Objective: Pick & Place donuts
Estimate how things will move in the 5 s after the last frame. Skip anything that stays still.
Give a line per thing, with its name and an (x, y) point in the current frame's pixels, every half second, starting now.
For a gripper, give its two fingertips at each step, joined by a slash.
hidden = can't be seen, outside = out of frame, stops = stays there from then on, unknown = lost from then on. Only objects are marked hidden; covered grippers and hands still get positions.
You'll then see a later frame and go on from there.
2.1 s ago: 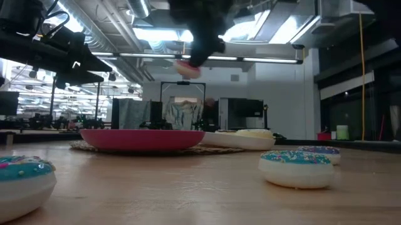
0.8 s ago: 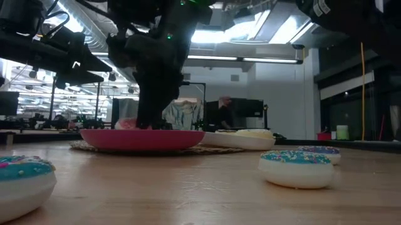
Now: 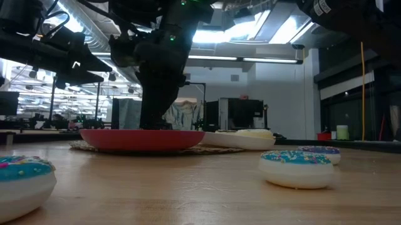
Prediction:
robot's right gripper: (144, 129)/(148, 129) (150, 111)/(160, 113) (148, 89)/(168, 97) (135, 68)/(159, 82) (162, 41)/(183, 62) (230, 53)/(252, 79) (291, 88)/(315, 113) (318, 124)/(344, 147) (312, 138)/(337, 162) (311, 145)/(333, 165) (320, 154)/(332, 165)

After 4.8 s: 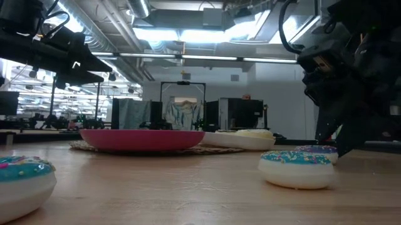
purple sprinkled donut: (316, 154) (318, 155) (318, 155) (276, 114) (222, 81) (180, 104) (168, 129) (167, 132) (167, 132) (168, 127) (168, 126)
robot's right gripper: (316, 149)/(330, 162) (322, 167)/(334, 175) (322, 167)/(324, 169) (282, 109)/(282, 110) (228, 79)/(228, 80) (186, 102)/(187, 103) (176, 131)/(176, 132) (176, 133)/(179, 135) (179, 134)/(180, 134) (180, 119)/(181, 120) (178, 126)/(179, 127)

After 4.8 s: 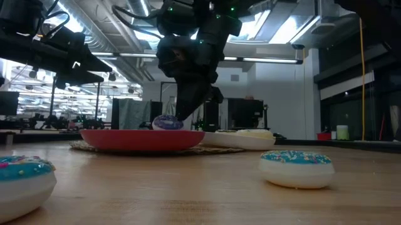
robot's right gripper: (178, 119)/(179, 120) (177, 129)/(178, 130) (177, 128)/(184, 133) (178, 109)/(192, 116) (174, 79)/(193, 96) (219, 75)/(244, 102) (286, 127)/(310, 152) (286, 155)/(309, 177) (294, 162)/(311, 178) (299, 167)/(308, 176) (302, 170)/(303, 171)

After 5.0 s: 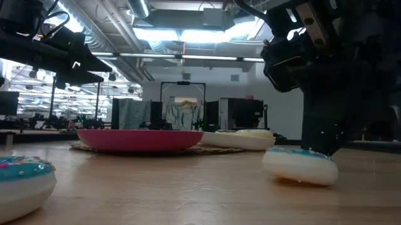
blue sprinkled donut: (300, 166) (256, 126) (222, 100) (195, 97) (176, 119) hidden hidden hidden hidden hidden hidden
robot's right gripper: (302, 170)/(303, 171) (265, 128)/(265, 128) (218, 87)/(218, 87) (204, 98)/(204, 98) (179, 118)/(179, 118) (173, 129)/(174, 130) (173, 129)/(178, 132) (164, 123)/(175, 128) (155, 92)/(172, 105) (196, 44)/(204, 68) (246, 34)/(244, 53)

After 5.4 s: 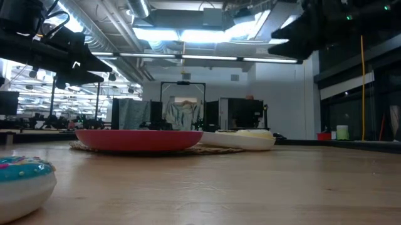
robot's left gripper: (104, 80)/(111, 71) (104, 80)/(111, 71) (104, 80)/(111, 71) (104, 80)/(111, 71) (104, 80)/(111, 71) (104, 80)/(111, 71) (104, 80)/(111, 71) (106, 80)/(112, 70) (87, 66)/(99, 55) (96, 68)/(112, 56) (103, 91)/(121, 80)
robot's right gripper: (271, 39)/(268, 53) (286, 61)/(293, 70) (294, 78)/(304, 85) (299, 87)/(312, 93) (300, 94)/(313, 99) stops

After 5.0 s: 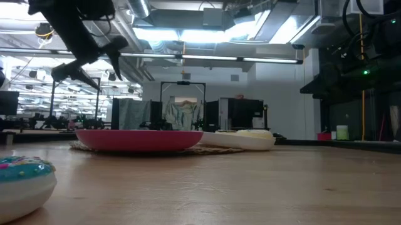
pale yellow donut: hidden hidden hidden hidden hidden hidden (151, 120) (158, 97) (171, 87) (192, 99) (212, 111)
robot's left gripper: (103, 91)/(121, 80) (117, 113)/(136, 106) (123, 131)/(143, 124) (127, 138)/(146, 132) (131, 137)/(142, 133) (136, 135)/(137, 135) (141, 117)/(142, 117) (145, 95)/(145, 95) (161, 79)/(161, 79) (189, 85)/(189, 85) (201, 107)/(202, 107)

